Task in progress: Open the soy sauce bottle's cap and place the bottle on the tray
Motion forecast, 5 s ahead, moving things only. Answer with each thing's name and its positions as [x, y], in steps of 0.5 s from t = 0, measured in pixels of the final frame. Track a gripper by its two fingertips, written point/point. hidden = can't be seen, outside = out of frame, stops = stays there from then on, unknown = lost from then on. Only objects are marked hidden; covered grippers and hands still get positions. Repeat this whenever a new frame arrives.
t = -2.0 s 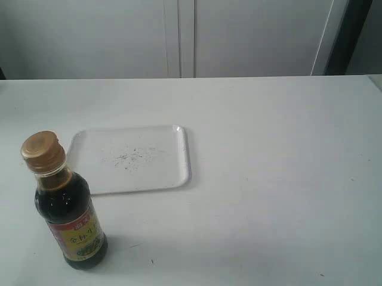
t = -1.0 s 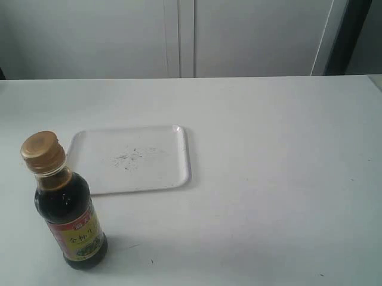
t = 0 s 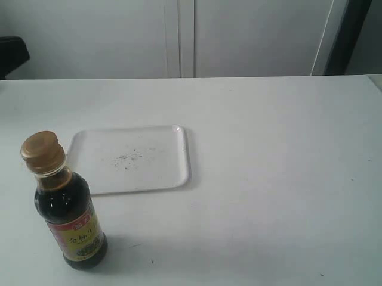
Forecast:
soy sauce bottle with flip cap: [67, 206] [67, 206] [67, 206] [67, 206] [67, 206] [67, 206] [67, 206] [67, 205] [70, 203] [74, 201] [75, 201]
robot's left gripper: [29, 46]/[31, 47] [41, 53]/[73, 90] [53, 73]/[85, 108] [53, 106]/[87, 144] [62, 137]/[94, 171] [67, 162]/[98, 196] [71, 172]/[101, 204] [86, 180]/[115, 216] [87, 186]/[110, 215] stops

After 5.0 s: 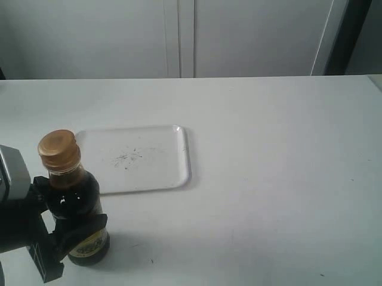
robot's right gripper: outside outside outside outside outside [260, 23]/[261, 23] [204, 84]/[204, 84] [165, 128]/[165, 128] [121, 131]/[121, 131] [94, 129]/[94, 129] [72, 128]/[72, 128]

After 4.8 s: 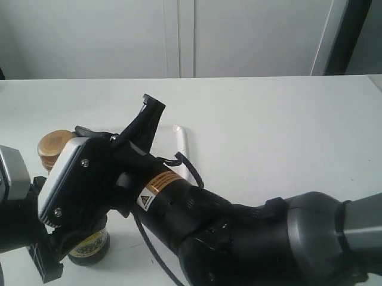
soy sauce bottle with flip cap: [75, 201] [75, 201] [74, 201] [74, 201] [74, 201] [74, 201] [73, 200] [70, 185] [63, 146] [67, 117] [78, 102]
robot's left gripper: [89, 188]/[109, 217] [89, 188]/[109, 217] [90, 188]/[110, 219] [90, 188]/[109, 218] [90, 188]/[109, 218] [90, 188]/[109, 218] [90, 188]/[109, 218] [87, 183]/[108, 208] [76, 137]/[102, 157] [75, 94]/[103, 113] [87, 92]/[113, 106]
robot's right gripper: [76, 131]/[76, 131] [70, 128]/[70, 127] [47, 127]/[47, 127] [26, 108]/[26, 108] [120, 89]/[120, 89] [181, 141]/[181, 141] [241, 148]/[241, 148] [282, 143]/[282, 143] [282, 150]/[282, 150] [269, 159]/[269, 159] [265, 155]/[265, 155]

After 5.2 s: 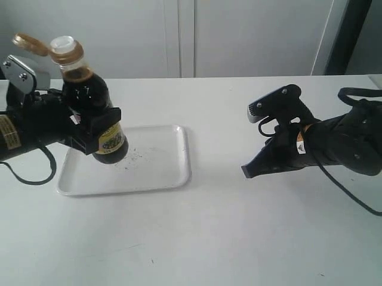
soy sauce bottle with flip cap: [88, 102] [108, 104] [113, 110] [116, 112] stops
robot's left gripper: [99, 95]/[124, 109] [116, 95]/[140, 109] [119, 105]/[142, 116] [122, 107]/[145, 117] [114, 102]/[147, 113] [106, 95]/[141, 108] [94, 100]/[132, 111] [79, 91]/[93, 94] [24, 61]/[26, 62] outside outside
robot's right gripper: [264, 154]/[264, 154] [263, 153]/[263, 153] [262, 152]/[262, 152] [262, 152]/[262, 152] [262, 152]/[262, 152] [262, 152]/[262, 152] [262, 152]/[262, 152] [276, 160]/[276, 160] [292, 167]/[292, 167] [288, 155]/[288, 155] [315, 151]/[315, 151]

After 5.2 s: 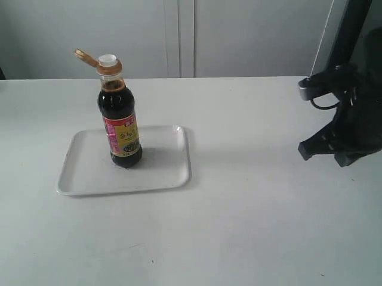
robot's right gripper: [339, 162]/[339, 162] [355, 141]/[355, 141] [379, 99]/[379, 99] outside outside outside outside stops

